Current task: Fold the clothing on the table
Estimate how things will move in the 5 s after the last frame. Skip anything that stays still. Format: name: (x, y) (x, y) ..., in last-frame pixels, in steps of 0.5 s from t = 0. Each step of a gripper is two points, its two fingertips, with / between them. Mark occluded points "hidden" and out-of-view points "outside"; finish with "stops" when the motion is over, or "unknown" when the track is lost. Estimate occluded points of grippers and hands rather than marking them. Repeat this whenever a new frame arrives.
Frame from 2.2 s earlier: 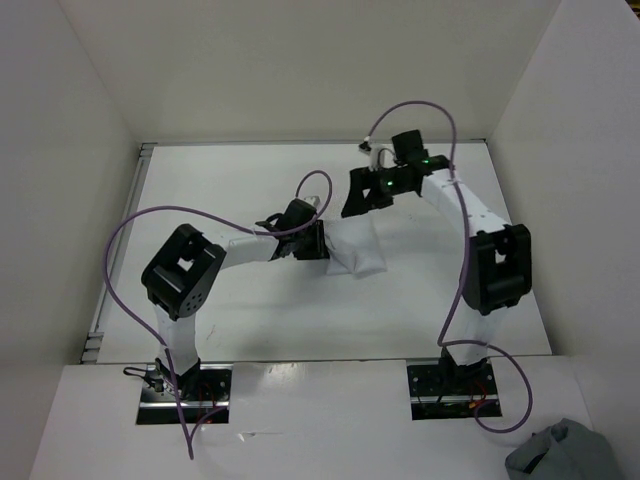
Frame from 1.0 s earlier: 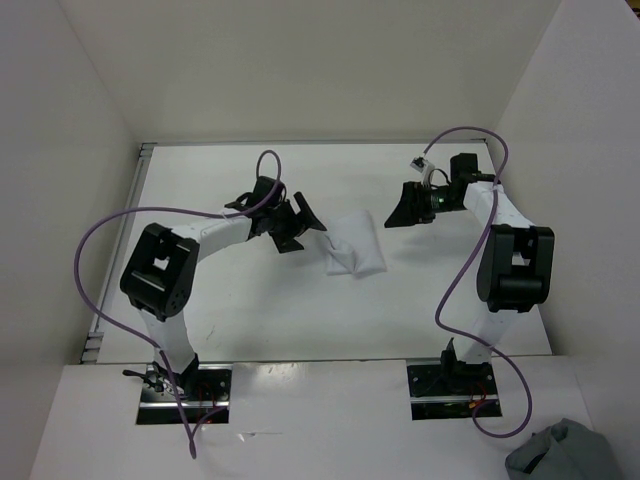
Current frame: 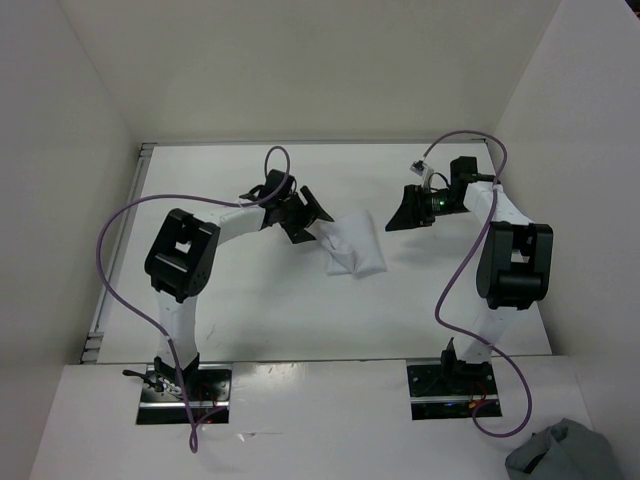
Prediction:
white folded cloth: (354, 244) (354, 242) (353, 239) (353, 237) (355, 239) (351, 238) (348, 237) (349, 237) (349, 240) (340, 245) (337, 248)
robot's left gripper: (315, 237)/(332, 221) (323, 232)/(327, 228) (325, 224)/(326, 223) (362, 200)/(363, 200) (341, 217)/(345, 216) (313, 215)/(331, 206) (356, 207)/(365, 204) (353, 227)/(358, 226) (334, 252)/(336, 252) (323, 260)/(326, 260) (321, 262)/(324, 261)
robot's right gripper: (386, 228)/(397, 227) (386, 229)/(396, 228) (387, 230)/(396, 230) (390, 230)/(399, 229) (390, 231)/(398, 230) (391, 239)/(391, 239) (368, 253)/(368, 253) (369, 252)/(369, 252) (369, 251)/(369, 251) (367, 250)/(367, 250) (329, 268)/(329, 268)

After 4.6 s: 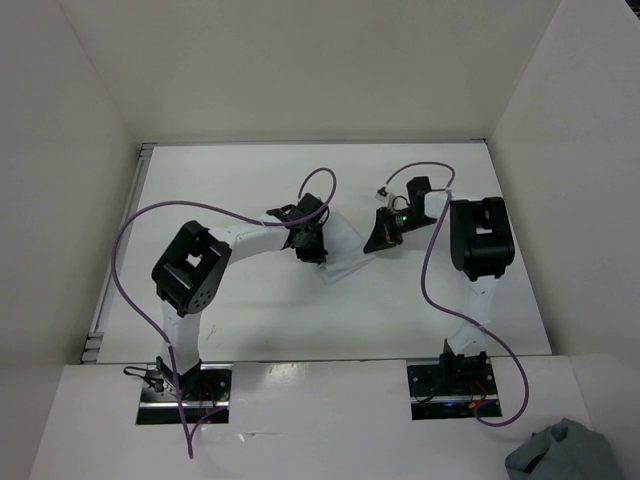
white folded cloth: (339, 246) (337, 248) (337, 249) (336, 250) (331, 253) (330, 254) (324, 253) (320, 252) stops
robot's left gripper: (321, 261)/(324, 261) (321, 262)/(324, 261) (321, 262)/(324, 262) (318, 260)/(321, 260) (312, 240)/(316, 240) (317, 245)/(321, 244) (306, 247)/(309, 246) (299, 241)/(307, 240) (271, 247)/(304, 246) (254, 247)/(287, 246) (205, 243)/(239, 236)
robot's right gripper: (363, 251)/(363, 251) (330, 265)/(330, 265) (324, 274)/(324, 274) (328, 278)/(328, 278) (339, 268)/(339, 268) (339, 275)/(339, 275) (341, 272)/(341, 272) (344, 269)/(344, 269) (369, 226)/(393, 216) (394, 235)/(415, 228) (380, 244)/(401, 235)

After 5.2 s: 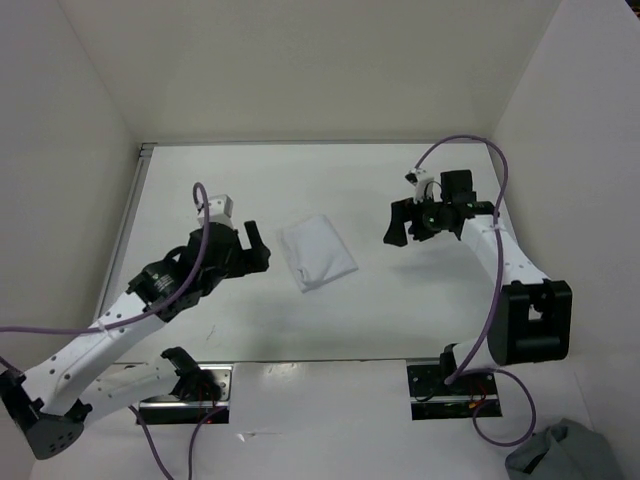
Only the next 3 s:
white folded cloth: (318, 253) (318, 253) (318, 253) (318, 253) (316, 254) (313, 255) (306, 260)
robot's left gripper: (233, 256)/(267, 251) (295, 262)/(319, 261) (325, 266)/(325, 266) (315, 270)/(315, 270) (300, 278)/(300, 278) (298, 279)/(298, 279) (274, 276)/(298, 263)
robot's right gripper: (384, 240)/(407, 232) (356, 248)/(374, 241) (357, 248)/(372, 241) (357, 247)/(371, 240) (357, 248)/(372, 241) (357, 248)/(372, 241) (362, 244)/(381, 235)

